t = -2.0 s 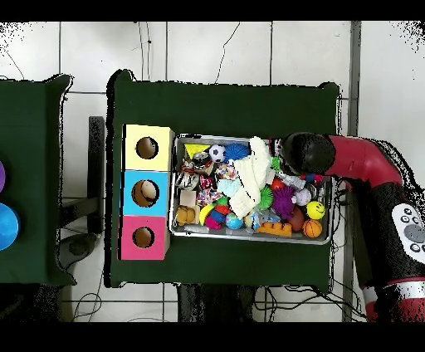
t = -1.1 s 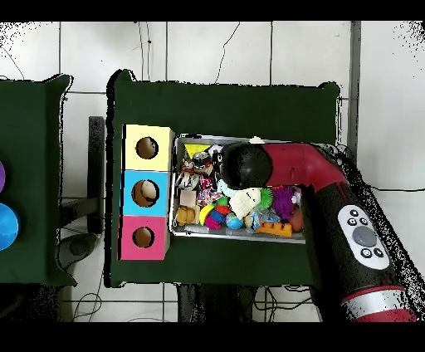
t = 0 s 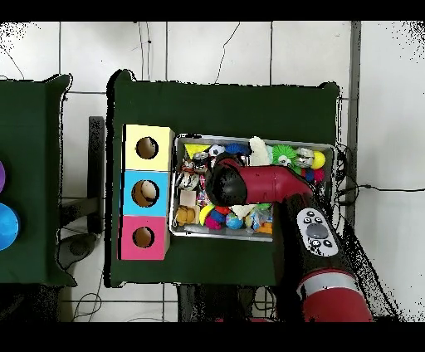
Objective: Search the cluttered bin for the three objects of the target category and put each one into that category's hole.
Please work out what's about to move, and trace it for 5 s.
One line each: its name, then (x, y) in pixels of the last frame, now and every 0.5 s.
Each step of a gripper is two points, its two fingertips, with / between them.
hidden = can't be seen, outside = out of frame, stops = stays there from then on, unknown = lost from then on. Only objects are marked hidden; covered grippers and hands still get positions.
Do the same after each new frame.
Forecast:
cream cloth: (250, 178) (250, 178) (250, 178) (250, 178) (248, 178) (244, 178) (242, 178) (242, 178) (244, 178) (251, 177) (252, 176)
gripper: (227, 152)/(227, 152) (228, 154)/(228, 154) (221, 156)/(234, 155) (227, 162)/(240, 162) (228, 167)/(240, 167) (218, 172)/(230, 172) (211, 172)/(224, 171) (212, 172)/(224, 171) (218, 171)/(230, 171) (231, 165)/(243, 166) (230, 163)/(242, 164)

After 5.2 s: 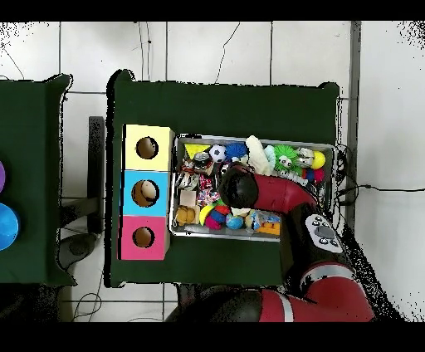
cream cloth: (252, 176) (250, 176) (248, 175) (248, 175) (248, 175) (252, 176) (259, 177) (265, 178) (264, 177) (265, 177) (270, 182)
blue spiky ball: (236, 153) (234, 152) (233, 152) (233, 152) (232, 152) (235, 152) (242, 151) (248, 150) (247, 150) (249, 150) (263, 151)
crumpled colourful paper: hidden hidden hidden hidden hidden hidden hidden (253, 163) (252, 162) (253, 163) (265, 169)
gripper: (230, 163)/(242, 164) (226, 161)/(238, 162) (226, 160)/(237, 160) (233, 160)/(233, 160) (232, 160)/(232, 160) (233, 162)/(233, 162) (253, 159)/(253, 159) (265, 154)/(265, 154) (262, 153)/(262, 153) (263, 153)/(264, 153) (272, 158)/(272, 158)

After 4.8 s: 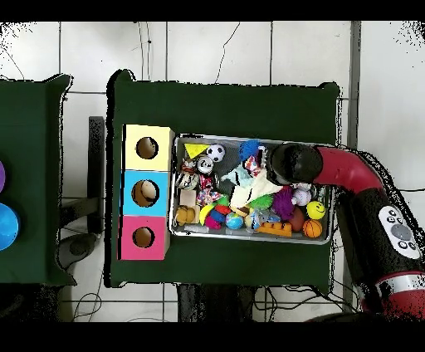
cream cloth: (266, 179) (277, 187) (287, 188) (286, 188) (282, 181) (276, 176) stops
light blue cloth: (252, 173) (252, 175) (253, 176) (252, 176) (250, 177) (246, 178) stops
blue spiky ball: (251, 150) (282, 152) (308, 156) (305, 161) (283, 151) (267, 144) stops
blue spiky ball: hidden (250, 162) (250, 162) (250, 162) (247, 162) (241, 163) stops
crumpled colourful paper: (254, 164) (282, 176) (307, 183) (305, 189) (282, 179) (261, 171) (259, 170) (257, 172) (252, 175) hidden hidden
gripper: (266, 156)/(266, 156) (290, 162)/(290, 162) (321, 166)/(321, 166) (312, 171)/(313, 171) (284, 159)/(284, 159) (257, 157)/(270, 155) (253, 159)/(266, 157) (250, 161)/(262, 160) (241, 170)/(254, 169) (233, 173)/(246, 171) (234, 179)/(247, 178)

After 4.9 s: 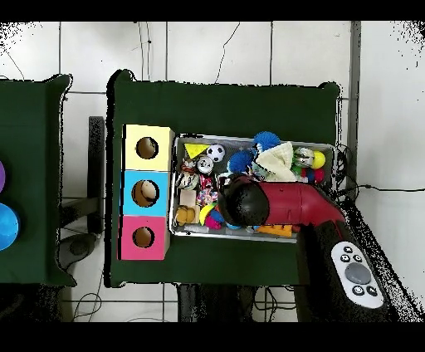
gripper: (233, 178)/(247, 177) (245, 182)/(259, 181) (260, 176)/(275, 176) (260, 172)/(275, 172) (253, 167)/(267, 168) (244, 164)/(257, 165) (240, 162)/(254, 163) (239, 163)/(252, 164) (245, 164)/(259, 164) (251, 163)/(265, 164) (245, 169)/(259, 169)

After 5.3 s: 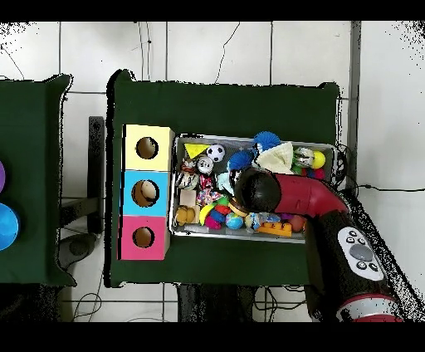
gripper: (241, 172)/(254, 172) (239, 176)/(252, 176) (251, 178)/(264, 179) (262, 177)/(262, 177) (261, 177)/(261, 177) (262, 176)/(262, 176) (259, 170)/(259, 170) (258, 167)/(258, 167) (253, 170)/(253, 170) (234, 173)/(234, 173) (227, 176)/(227, 176)

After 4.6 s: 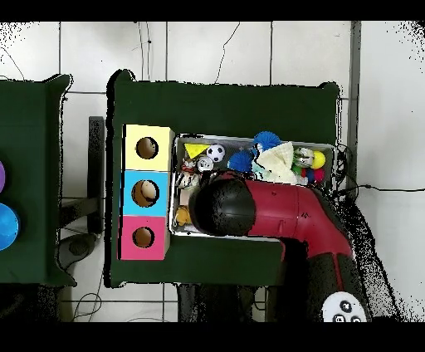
gripper: (231, 173)/(231, 173) (228, 176)/(228, 176) (227, 178)/(227, 178) (203, 180)/(203, 180) (196, 181)/(196, 181) (199, 182)/(199, 182) (179, 187)/(179, 187) (157, 194)/(157, 194) (162, 193)/(162, 193) (161, 187)/(161, 187) (153, 179)/(153, 179)

